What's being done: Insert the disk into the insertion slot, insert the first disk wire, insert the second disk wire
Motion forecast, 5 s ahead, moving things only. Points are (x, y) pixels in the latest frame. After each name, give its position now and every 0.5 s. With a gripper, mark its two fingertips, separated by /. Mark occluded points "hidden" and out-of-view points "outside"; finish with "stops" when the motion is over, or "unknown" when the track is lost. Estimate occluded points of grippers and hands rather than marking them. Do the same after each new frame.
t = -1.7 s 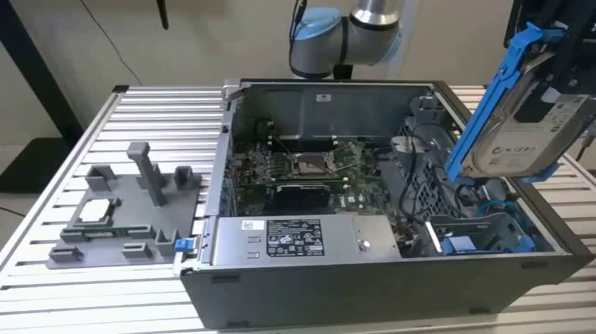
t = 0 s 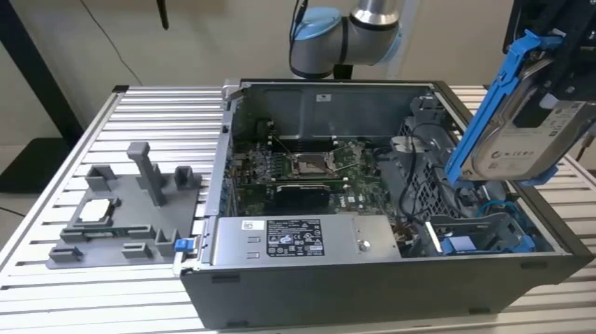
hard disk in blue caddy: (527, 116) (528, 123) (528, 129) (527, 132) (527, 135) (523, 144) (519, 153) (515, 161) (511, 169) (508, 174) (505, 179)
gripper: (517, 115)/(517, 115) (517, 122)/(517, 122) (517, 128)/(517, 128) (517, 129)/(517, 129) (517, 132)/(517, 132) (517, 142)/(517, 142) (515, 152)/(515, 152) (511, 159)/(511, 159) (507, 166)/(507, 166) (505, 171)/(505, 171) (502, 174)/(502, 174)

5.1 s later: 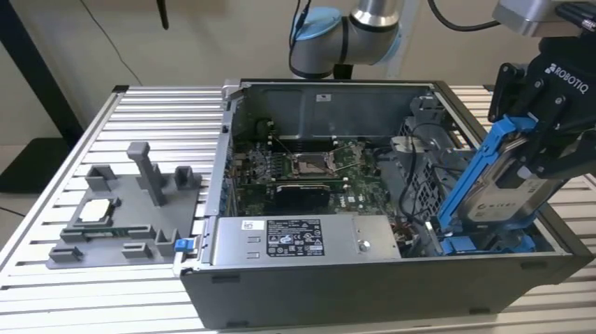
hard disk in blue caddy: (504, 180) (501, 184) (499, 186) (497, 189) (495, 191) (492, 196) (489, 200) (486, 205) (482, 212) (478, 221) (474, 229)
gripper: (501, 175)/(501, 175) (497, 178)/(497, 178) (495, 181)/(495, 181) (494, 182)/(494, 182) (491, 185)/(491, 185) (488, 190)/(488, 190) (483, 194)/(483, 194) (479, 198)/(479, 198) (478, 199)/(479, 200) (468, 163)/(507, 221) (471, 157)/(511, 216)

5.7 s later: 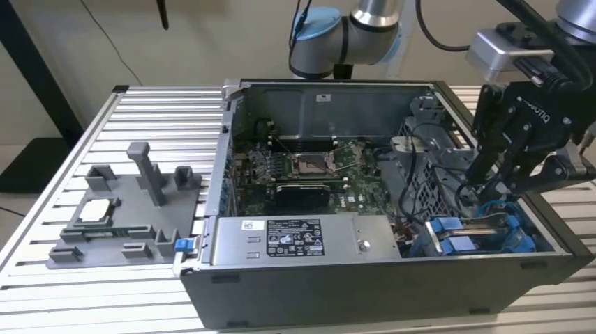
gripper: (470, 152)/(509, 209) (471, 149)/(510, 205) (472, 146)/(509, 201) (470, 144)/(506, 199) (469, 146)/(505, 201) (478, 177)/(478, 177) (475, 174)/(475, 174) (475, 174)/(475, 174) (475, 175)/(475, 175) (479, 180)/(479, 180) (485, 187)/(485, 187)

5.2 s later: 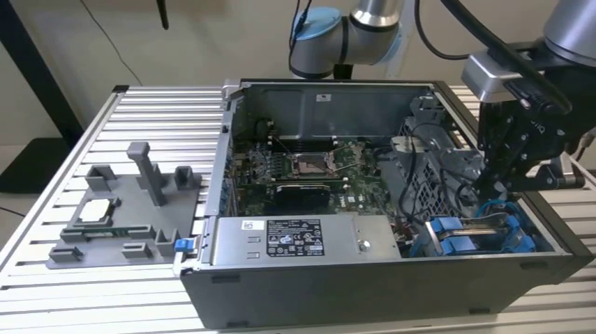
gripper: (487, 190)/(487, 190) (491, 195)/(491, 195) (493, 197)/(493, 197) (493, 197)/(493, 197) (493, 197)/(493, 197) (492, 198)/(492, 198) (490, 200)/(490, 200) (490, 201)/(490, 201) (492, 203)/(492, 203) (496, 204)/(496, 204) (496, 206)/(496, 206)

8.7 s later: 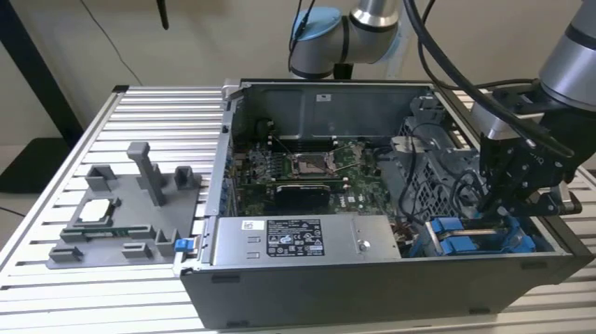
gripper: (491, 213)/(491, 213) (491, 213)/(491, 213) (491, 214)/(491, 214) (477, 186)/(514, 238) (480, 180)/(519, 233) (484, 172)/(524, 226) (486, 168)/(527, 221) (493, 165)/(534, 218) (501, 161)/(541, 214) (499, 154)/(535, 208) (508, 185)/(508, 185)

